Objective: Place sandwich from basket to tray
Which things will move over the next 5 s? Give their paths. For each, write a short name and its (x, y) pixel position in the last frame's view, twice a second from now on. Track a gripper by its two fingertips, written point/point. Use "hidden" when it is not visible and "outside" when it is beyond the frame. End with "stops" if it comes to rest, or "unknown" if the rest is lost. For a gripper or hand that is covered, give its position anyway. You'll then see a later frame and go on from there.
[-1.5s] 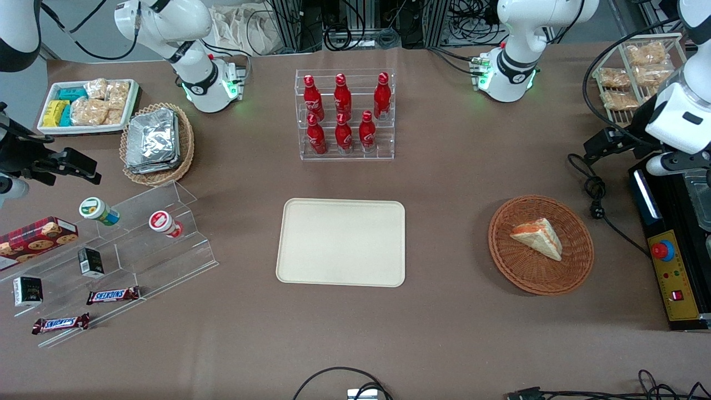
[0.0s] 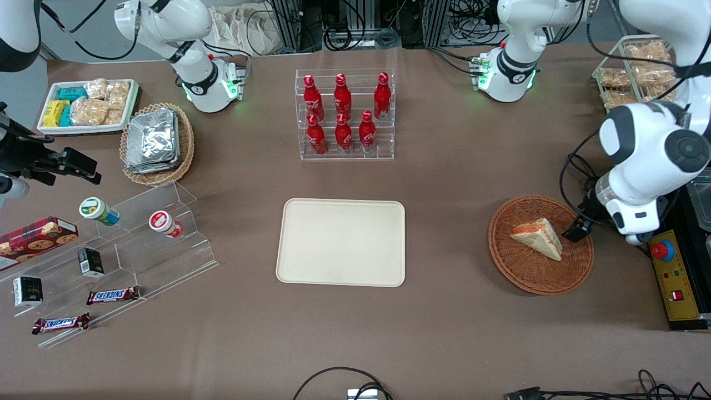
triangular sandwich: (539, 238) (539, 238) (539, 238) (541, 237) (544, 237) (510, 233) (477, 230) (422, 239) (392, 253) (389, 259) (390, 260)
gripper: (565, 236)/(580, 210) (549, 245)/(561, 218) (537, 244)/(548, 218) (534, 237)/(542, 221) (547, 229)/(551, 223) (571, 216)/(577, 214) (496, 202)/(504, 203) (422, 216)/(429, 217) (393, 236)/(399, 237) (392, 245)/(397, 245) (380, 247)/(402, 247)

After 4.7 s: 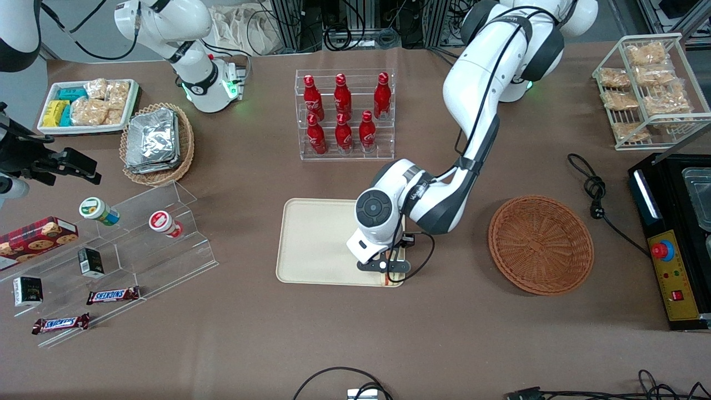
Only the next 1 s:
gripper: (387, 247)/(397, 247) (379, 253)/(410, 253) (477, 270)/(517, 262)

